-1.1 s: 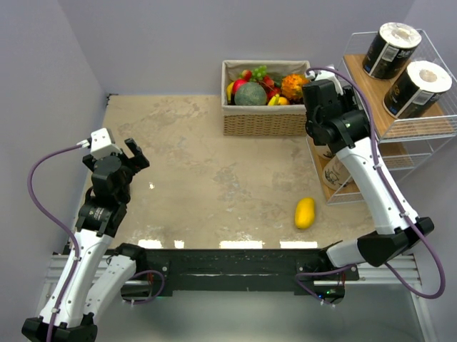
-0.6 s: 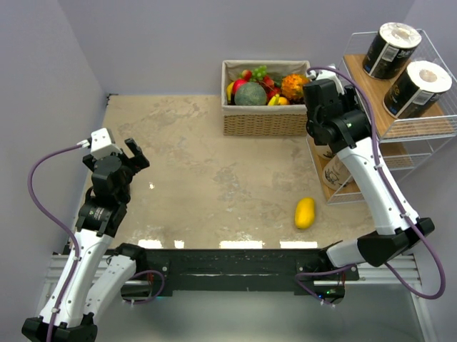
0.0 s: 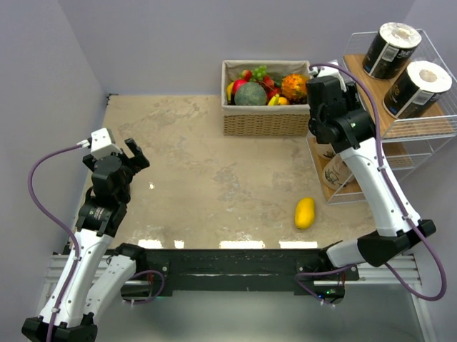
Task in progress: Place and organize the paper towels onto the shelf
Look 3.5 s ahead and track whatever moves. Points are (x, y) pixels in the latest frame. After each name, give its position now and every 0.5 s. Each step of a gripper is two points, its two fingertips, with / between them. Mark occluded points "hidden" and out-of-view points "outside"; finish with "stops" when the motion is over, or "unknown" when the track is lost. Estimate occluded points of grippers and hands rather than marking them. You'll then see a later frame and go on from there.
robot's left gripper: (112, 157)/(138, 147) (112, 157)/(138, 147) (112, 157)/(138, 147) (112, 157)/(139, 147) (113, 157)/(140, 148) (114, 157)/(141, 148) (118, 155)/(145, 147) (150, 146)/(175, 150)
robot's right gripper: (344, 114)/(362, 109) (338, 114)/(357, 109) (332, 113)/(347, 108) (327, 133)/(331, 131) (343, 134)/(347, 132) (351, 130)/(355, 128) (342, 125)/(347, 124) (288, 132)/(316, 124)

